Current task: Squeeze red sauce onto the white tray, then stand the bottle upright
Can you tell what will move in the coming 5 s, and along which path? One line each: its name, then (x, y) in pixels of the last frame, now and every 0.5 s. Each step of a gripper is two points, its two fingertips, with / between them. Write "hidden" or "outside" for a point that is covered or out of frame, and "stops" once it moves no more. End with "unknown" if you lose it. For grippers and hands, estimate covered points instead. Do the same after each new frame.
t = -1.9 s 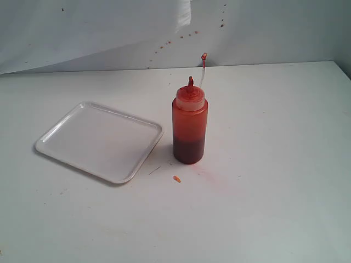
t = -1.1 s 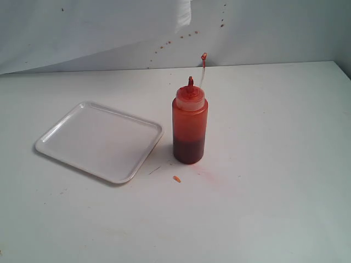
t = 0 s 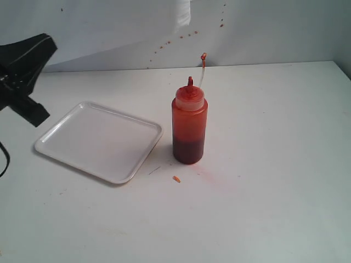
red sauce squeeze bottle: (190, 125) (190, 125) (190, 125) (190, 125) (190, 125) (190, 125) (190, 125) (190, 124) (182, 106) (168, 78) (116, 52)
robot's left gripper: (50, 41)/(50, 41) (95, 77)/(103, 83) (110, 92)/(132, 114) (112, 95)/(136, 123) (123, 105)/(148, 136) (155, 123)/(176, 154) (166, 126)/(183, 158) (193, 123)/(214, 154) (194, 124)/(209, 143) (183, 95)/(200, 114) (102, 50)/(124, 80)

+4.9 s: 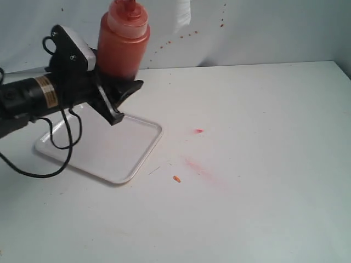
red sauce squeeze bottle: (121, 49) (95, 61) (69, 73) (61, 79) (59, 79) (57, 77) (59, 80) (64, 80) stops
robot's left gripper: (120, 57)/(142, 82) (31, 40)/(52, 78) (36, 47)/(39, 87) (39, 37)/(28, 73) (40, 31)/(24, 63) (40, 31)/(18, 59) (50, 38)/(25, 63) (58, 36)/(32, 59) stops
robot's right gripper: outside outside outside outside (199, 53)/(205, 49) (97, 105)/(138, 68) (48, 103)/(91, 67) (53, 97)/(80, 75) (53, 97)/(80, 75) (47, 101)/(88, 68) (53, 95)/(80, 74)

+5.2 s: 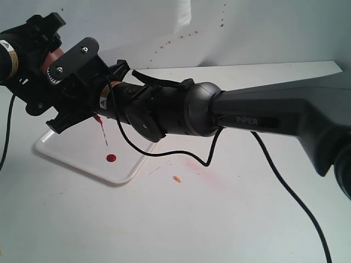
red sauce squeeze bottle: (64, 79) (64, 79) (64, 80) (65, 80) (66, 83) (66, 87) (65, 68) (106, 38) (164, 52) (234, 95) (248, 106)
robot's left gripper: (58, 35)/(31, 59) (58, 36)/(31, 59) (58, 35)/(31, 59) (62, 36)/(36, 60) (55, 36)/(30, 61) (48, 46)/(27, 74) (31, 48)/(31, 85) (94, 31)/(119, 74) (181, 70)/(189, 114) (244, 117)/(261, 164) (242, 123)/(259, 168)
robot's right gripper: (53, 95)/(80, 74) (47, 100)/(89, 68) (54, 97)/(81, 76) (61, 111)/(101, 76) (77, 106)/(119, 68) (108, 127)/(157, 85) (232, 148)/(288, 95) outside (280, 110)/(335, 68) (187, 111)/(246, 68) (199, 89)/(239, 67)

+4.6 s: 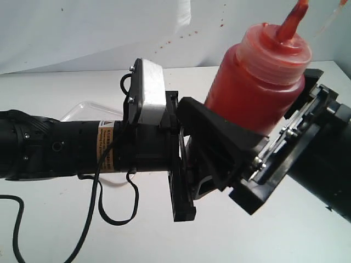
red sauce squeeze bottle: (248, 104) (248, 106) (246, 114) (258, 119) (270, 113) (247, 117) (225, 122) (216, 125) (216, 128) (219, 128) (219, 128)
robot's left gripper: (243, 120)/(260, 166) (242, 123)/(259, 168) (242, 123)/(259, 168) (239, 116)/(269, 178) (241, 133)/(264, 204) (209, 120)/(235, 174) (175, 98)/(200, 140) (171, 96)/(197, 137) (171, 96)/(197, 136) (171, 96)/(197, 136) (165, 64)/(195, 108)
robot's right gripper: (184, 102)/(244, 61) (199, 89)/(239, 67) (199, 90)/(239, 67) (210, 96)/(250, 78) (256, 80)/(303, 69) (237, 112)/(276, 105) (198, 104)/(227, 92) (190, 112)/(218, 100) (179, 114)/(220, 94) (184, 42)/(239, 23) outside

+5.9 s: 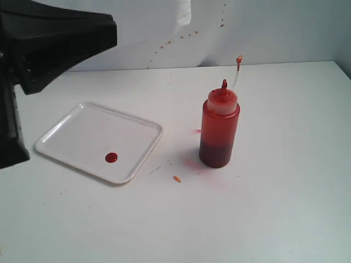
robot's left gripper: (112, 24)/(112, 25) (91, 5)/(91, 5) outside outside outside outside outside stops

